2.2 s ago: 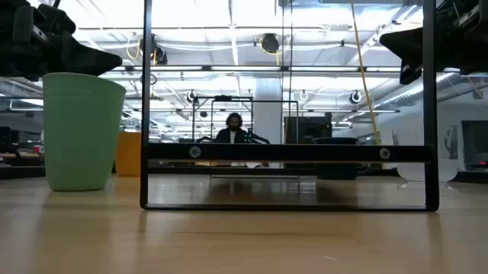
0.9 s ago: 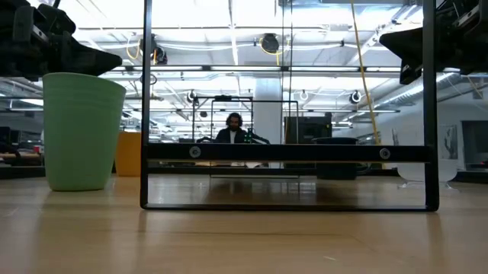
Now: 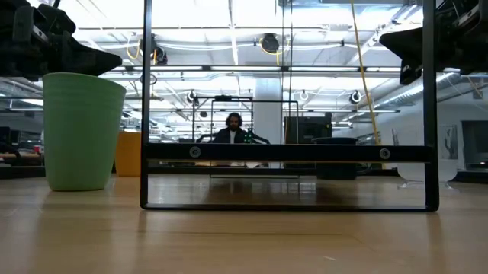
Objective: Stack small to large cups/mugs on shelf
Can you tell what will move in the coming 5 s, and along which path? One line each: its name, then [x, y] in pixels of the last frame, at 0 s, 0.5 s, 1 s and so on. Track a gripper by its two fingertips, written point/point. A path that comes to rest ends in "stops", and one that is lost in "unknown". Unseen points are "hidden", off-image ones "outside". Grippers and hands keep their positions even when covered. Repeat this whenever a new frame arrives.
robot's left gripper: [123, 62]/[122, 60] [123, 51]/[122, 49] [122, 40]/[121, 38] [119, 19]/[118, 16] outside outside outside [135, 5]/outside [91, 32]/[95, 18] [74, 48]/[81, 35] [32, 25]/outside
robot's right gripper: [380, 48]/[380, 48] [378, 45]/[378, 45] [378, 37]/[378, 37] [383, 18]/[383, 18] outside outside outside outside outside outside outside

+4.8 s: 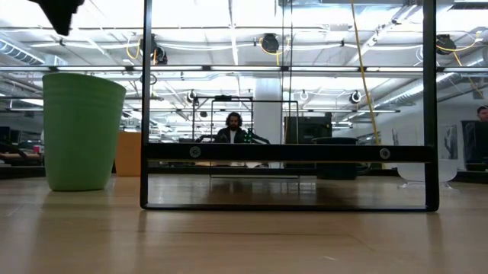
dark green cup: hidden hidden hidden hidden hidden hidden hidden hidden hidden [149, 2] [160, 7]
robot's left gripper: [59, 36]/[67, 16] outside outside outside outside outside outside outside outside outside outside

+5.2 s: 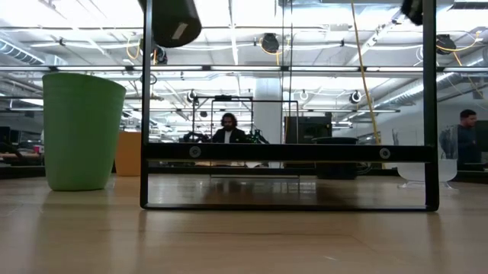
dark green cup: [168, 11] [210, 10] [244, 13] [265, 7] [265, 4] [266, 5] [268, 6] [274, 4] [284, 2] [288, 2] [289, 3]
robot's left gripper: outside outside outside outside outside outside [233, 4]/[233, 4] [241, 4]/[241, 4] outside [253, 6]/[254, 3] [248, 1]/outside
robot's right gripper: outside outside outside/[295, 3] outside/[286, 16] outside/[282, 31] outside/[282, 27] outside/[272, 31] outside/[270, 19] outside/[270, 12] stops

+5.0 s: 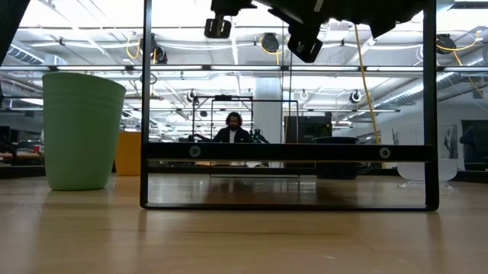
dark green cup: [291, 2] [272, 22] [269, 23] [271, 22] [286, 48] [297, 72] [290, 96] [287, 115] [281, 120] stops
black mug: [336, 158] [336, 158] [336, 158] [336, 158] [336, 158] [336, 158] [336, 158] [336, 158] [336, 158] [340, 158] [347, 156]
robot's left gripper: [251, 2]/outside outside outside outside outside outside outside outside outside stops
robot's right gripper: outside/[272, 9] [272, 3]/[265, 41] [260, 28]/[261, 52] [263, 23]/[268, 39] [278, 48]/[284, 60] [291, 74]/[295, 84] [284, 100]/[289, 107] [281, 117]/[288, 122] [275, 124]/[283, 128] [277, 125]/[286, 130] [275, 126]/[285, 132]

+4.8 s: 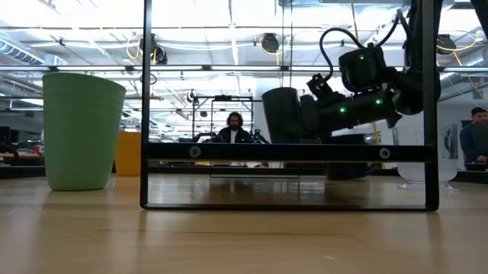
black mug: [346, 157] [350, 156] [353, 155] [375, 155] [393, 155] [395, 156] stops
robot's right gripper: [276, 126]/[286, 132] [275, 125]/[285, 131] [275, 135]/[284, 141] [277, 134]/[286, 138] [278, 131]/[287, 134] [282, 129]/[290, 132] [286, 129]/[295, 133] [287, 131]/[295, 134] [297, 118]/[304, 122] [315, 44]/[319, 62] outside/[339, 13]

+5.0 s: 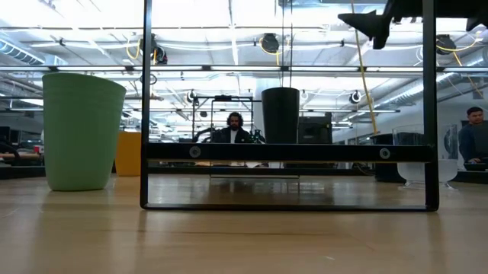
robot's right gripper: outside/[339, 13] outside/[341, 9] outside/[342, 6] outside/[343, 14] [357, 38]/[356, 63] [389, 73]/[390, 87] [415, 88]/[406, 96] [425, 104]/[408, 108] [432, 121]/[412, 123] [432, 130]/[416, 130] [423, 135]/[422, 135]

